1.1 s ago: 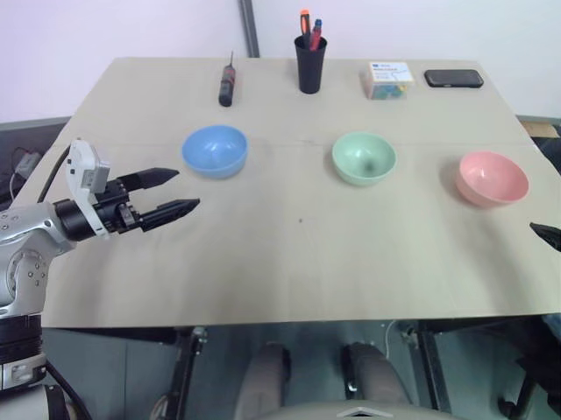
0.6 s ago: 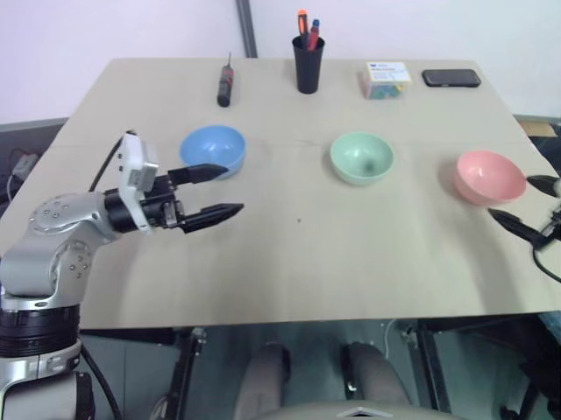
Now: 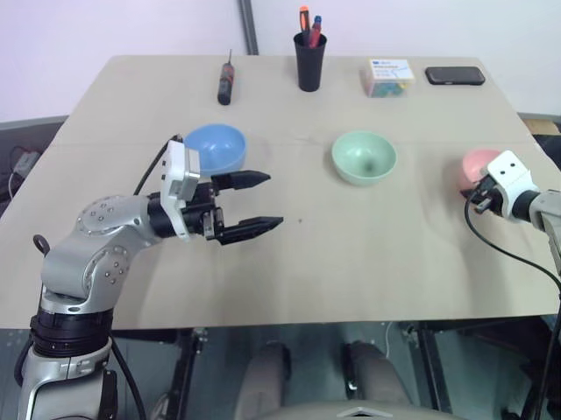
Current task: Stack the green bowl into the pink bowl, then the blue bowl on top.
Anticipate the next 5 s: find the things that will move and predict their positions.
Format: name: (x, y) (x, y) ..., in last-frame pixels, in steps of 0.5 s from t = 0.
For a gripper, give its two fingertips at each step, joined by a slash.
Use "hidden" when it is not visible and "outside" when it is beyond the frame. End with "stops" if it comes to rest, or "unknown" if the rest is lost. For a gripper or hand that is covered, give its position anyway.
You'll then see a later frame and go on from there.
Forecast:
pink bowl: (491, 178) (449, 180) (387, 214) (387, 214) (385, 214) (383, 213) (377, 214) (381, 214) (385, 214) (388, 215) (391, 215)
green bowl: (363, 158) (363, 158) (363, 158) (363, 158) (362, 151) (361, 144) (379, 120) (382, 154) (385, 189) (387, 209) (392, 210)
blue bowl: (214, 151) (214, 151) (214, 151) (214, 151) (210, 152) (207, 152) (204, 152) (208, 152) (212, 152) (220, 150) (249, 142)
left gripper: (272, 177)/(284, 219) (259, 176)/(276, 214) (251, 170)/(269, 207) (253, 166)/(273, 204) (247, 169)/(269, 206) (240, 172)/(265, 209) (238, 169)/(265, 206) (233, 166)/(257, 198) (228, 163)/(249, 190) (228, 160)/(244, 182) (256, 157)/(267, 172)
right gripper: (459, 192)/(474, 183) (419, 206)/(434, 198) (367, 239)/(376, 223) (393, 180)/(415, 137) (386, 176)/(402, 146) (378, 172)/(388, 156) (388, 153)/(391, 148) (388, 172)/(400, 151) (387, 190)/(409, 153) (382, 198)/(410, 152) (383, 201)/(416, 157)

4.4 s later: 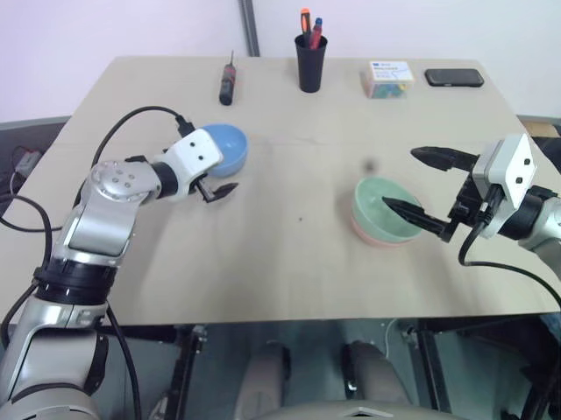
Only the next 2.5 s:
blue bowl: (214, 151) (243, 144) (273, 136) (394, 150) (387, 192) (396, 198)
left gripper: (222, 161)/(239, 184) (251, 158)/(263, 174) (280, 155)/(286, 165) (376, 177)/(381, 190) (377, 157)/(372, 194) (269, 165)/(289, 200)
right gripper: (381, 198)/(409, 151) (383, 200)/(415, 156) (385, 203)/(420, 161) (425, 220)/(472, 185) (422, 228)/(467, 192) (438, 242)/(470, 208)

